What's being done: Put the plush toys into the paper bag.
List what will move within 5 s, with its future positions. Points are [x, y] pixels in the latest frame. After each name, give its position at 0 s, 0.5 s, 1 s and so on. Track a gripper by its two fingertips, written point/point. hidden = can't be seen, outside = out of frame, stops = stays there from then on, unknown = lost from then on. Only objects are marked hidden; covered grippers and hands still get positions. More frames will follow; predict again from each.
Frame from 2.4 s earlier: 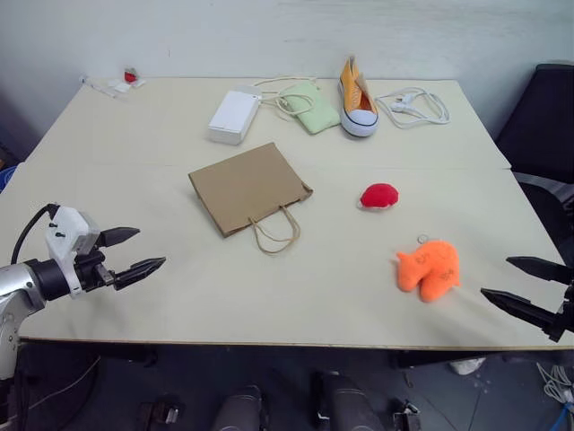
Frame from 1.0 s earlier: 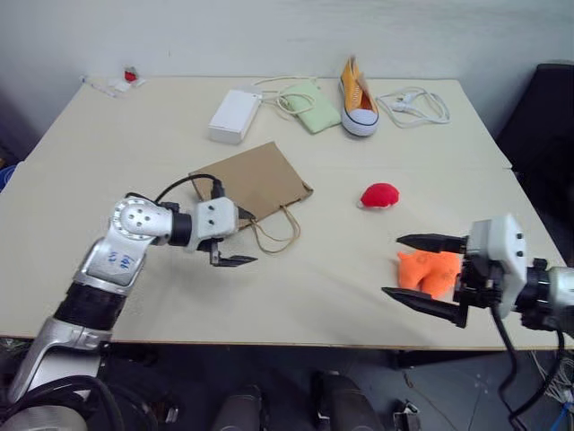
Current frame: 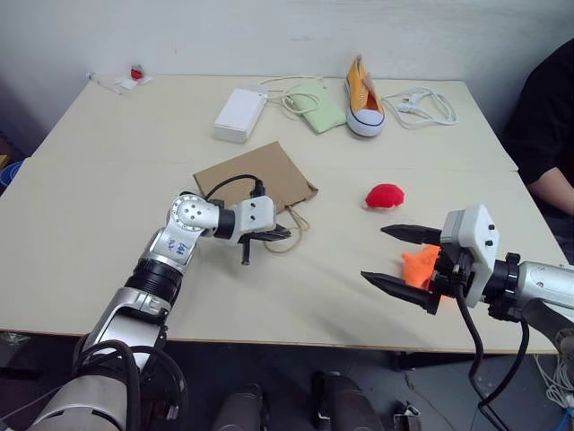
brown paper bag: [256, 189] [263, 211] [269, 228] [268, 218] [278, 218] [279, 229] [279, 231] [276, 229] [269, 223] [263, 221] [254, 216]
orange plush toy: [432, 268] [431, 268] [430, 268] [430, 268] [432, 268] [432, 268] [433, 266] [395, 244] [304, 225] [284, 228] [272, 220]
left gripper: [290, 231]/[291, 234] [295, 203]/[297, 206] [299, 174]/[299, 178] [289, 125]/[290, 128] [303, 152]/[304, 157] [309, 178]/[310, 182] [306, 180]/[307, 184] [304, 176]/[305, 181] [308, 171]/[309, 176] [306, 171]/[307, 175] [295, 153]/[296, 157]
right gripper: [380, 229]/[361, 273] [334, 229]/[324, 249] [297, 233]/[295, 236] [294, 239]/[292, 243] [337, 233]/[335, 236] [463, 255]/[437, 259] [447, 266]/[435, 268] [401, 247]/[396, 250] [311, 225]/[305, 228] [283, 224]/[278, 227] [284, 212]/[274, 216]

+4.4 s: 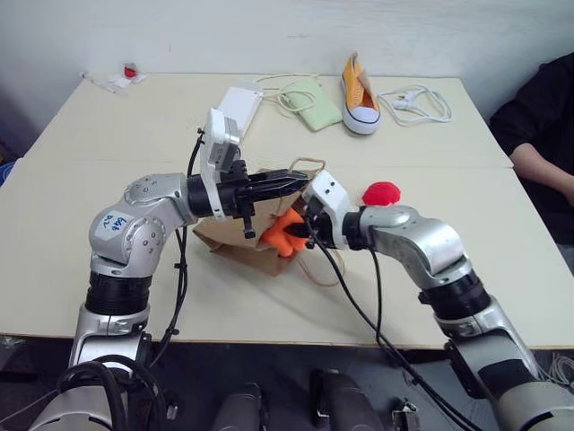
brown paper bag: [265, 223] [254, 216] [253, 216] [252, 215] [251, 214] [253, 219] [253, 228] [248, 228] [252, 226] [254, 224] [255, 221]
orange plush toy: [287, 231] [274, 219] [263, 221] [257, 222] [257, 220] [263, 224] [271, 230] [266, 229] [265, 229] [266, 228] [268, 226]
red and white plush toy: [381, 195] [375, 193] [375, 193] [373, 193] [356, 196] [315, 202] [285, 201] [281, 202] [287, 208] [301, 213] [316, 219]
left gripper: [308, 175]/[309, 180] [300, 154]/[300, 158] [277, 149]/[279, 153] [265, 145]/[267, 148] [267, 142]/[269, 145] [276, 148]/[277, 152] [286, 156]/[287, 160] [276, 150]/[277, 154] [270, 145]/[271, 149] [274, 147]/[275, 151] [279, 149]/[280, 153]
right gripper: [288, 226]/[283, 229] [265, 215]/[259, 219] [357, 203]/[335, 204] [395, 191]/[373, 191] [355, 187]/[347, 190] [315, 194]/[306, 200] [284, 194]/[276, 203] [294, 197]/[279, 208] [336, 209]/[310, 225] [341, 206]/[315, 223] [346, 203]/[320, 221]

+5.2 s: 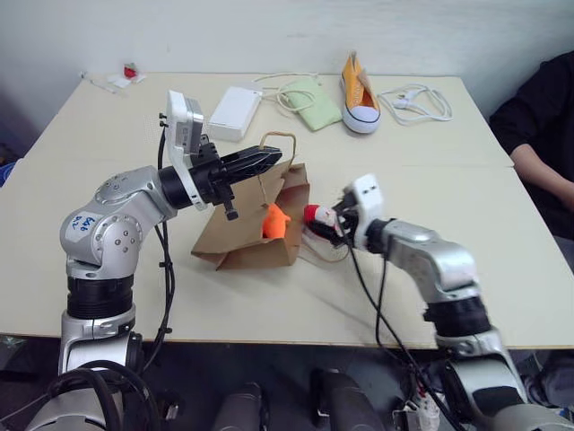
brown paper bag: [257, 220] [251, 222] [246, 224] [241, 220] [240, 216] [245, 218] [246, 219] [249, 218] [274, 215] [316, 210] [347, 211]
orange plush toy: [270, 224] [265, 226] [260, 225] [251, 219] [248, 215] [259, 219] [261, 221] [264, 221] [289, 217] [329, 211] [359, 212]
red and white plush toy: [321, 219] [312, 202] [266, 235] [254, 230] [249, 225] [259, 229] [263, 231] [267, 231] [285, 225] [314, 216] [336, 215]
left gripper: [282, 150]/[283, 154] [274, 151]/[276, 154] [280, 159]/[282, 163] [290, 156]/[291, 160] [286, 153]/[287, 157] [281, 152]/[282, 156] [281, 154]/[282, 158] [281, 154]/[282, 157] [282, 144]/[287, 149] [285, 127]/[296, 135] [285, 109]/[304, 126]
right gripper: [330, 209]/[307, 224] [316, 199]/[302, 210] [259, 228]/[251, 237] [250, 223]/[243, 232] [251, 214]/[237, 226] [291, 203]/[272, 232] [340, 252]/[318, 259] [322, 242]/[315, 244] [337, 204]/[328, 208] [362, 152]/[347, 159] [388, 127]/[362, 141]

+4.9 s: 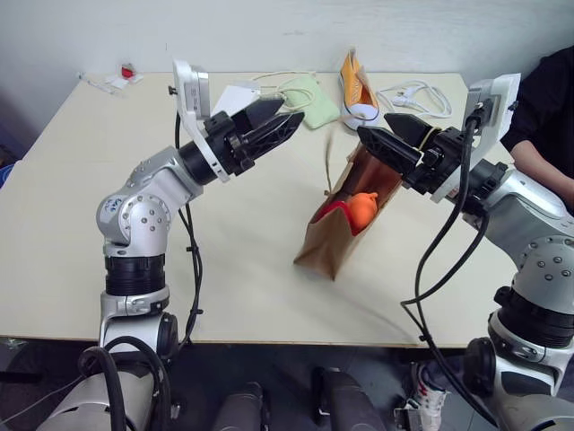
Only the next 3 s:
brown paper bag: [345, 211] [352, 210] [359, 209] [356, 206] [349, 201] [353, 215] [359, 247]
left gripper: [284, 100]/[305, 114] [286, 148]/[302, 172] [287, 196]/[300, 230] [306, 207]/[320, 241] [319, 201]/[336, 230] [322, 210]/[327, 218] [317, 229]/[319, 233]
right gripper: [384, 116]/[357, 129] [402, 170]/[380, 186] [421, 224]/[403, 243] [387, 235]/[378, 245] [345, 229]/[342, 233] [363, 239]/[360, 242] [436, 255]/[419, 287]

